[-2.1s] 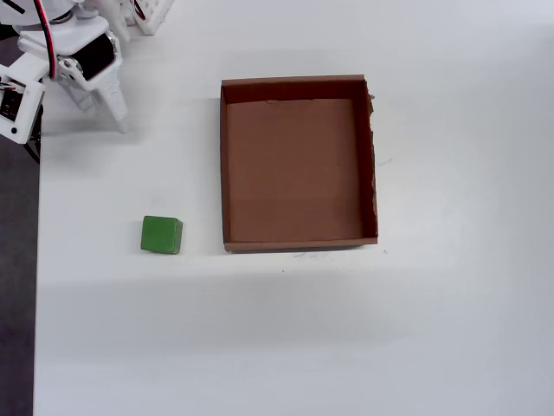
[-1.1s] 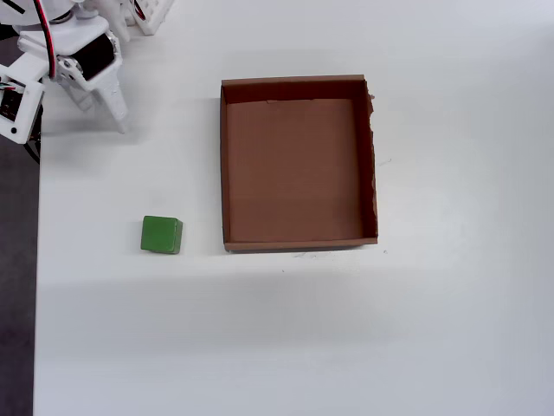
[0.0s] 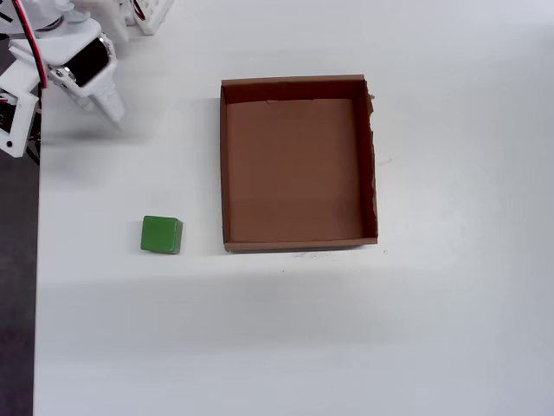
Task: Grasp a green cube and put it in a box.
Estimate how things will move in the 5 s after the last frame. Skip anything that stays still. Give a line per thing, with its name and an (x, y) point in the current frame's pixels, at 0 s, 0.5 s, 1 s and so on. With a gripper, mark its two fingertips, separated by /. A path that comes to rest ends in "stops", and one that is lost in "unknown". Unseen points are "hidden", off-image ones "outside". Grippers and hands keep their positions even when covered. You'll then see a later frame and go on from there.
green cube: (161, 235) (161, 235) (161, 235) (161, 235) (161, 235) (161, 235) (160, 235) (160, 235) (166, 227) (201, 190) (257, 148)
white robot gripper: (122, 129)/(116, 126) (129, 198)/(121, 195) (159, 212)/(143, 212) (177, 224)/(129, 219) (193, 236)/(129, 228) (191, 236)/(128, 229) (187, 233)/(134, 229) (185, 232)/(142, 229) (191, 223)/(147, 223) (228, 183)/(180, 189) (288, 141)/(243, 153)

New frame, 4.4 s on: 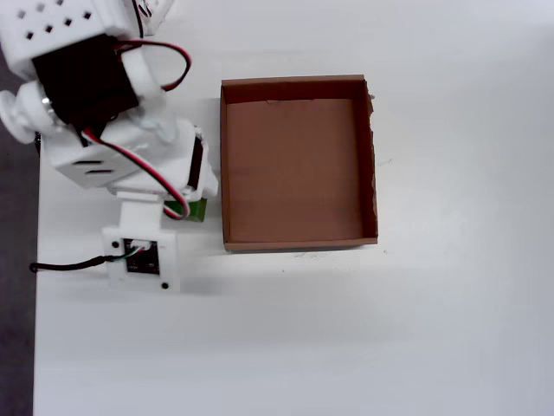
green cube: (187, 200) (257, 148) hidden (299, 159) stops
white robot gripper: (215, 194)/(166, 198) (282, 140)/(236, 151) (313, 146)/(271, 160) (321, 147)/(279, 164) (324, 151)/(268, 171) (302, 163)/(245, 173) (244, 174)/(199, 173) (141, 141)/(130, 137) (126, 130)/(119, 125) (124, 142)/(117, 136) (124, 145)/(117, 138)

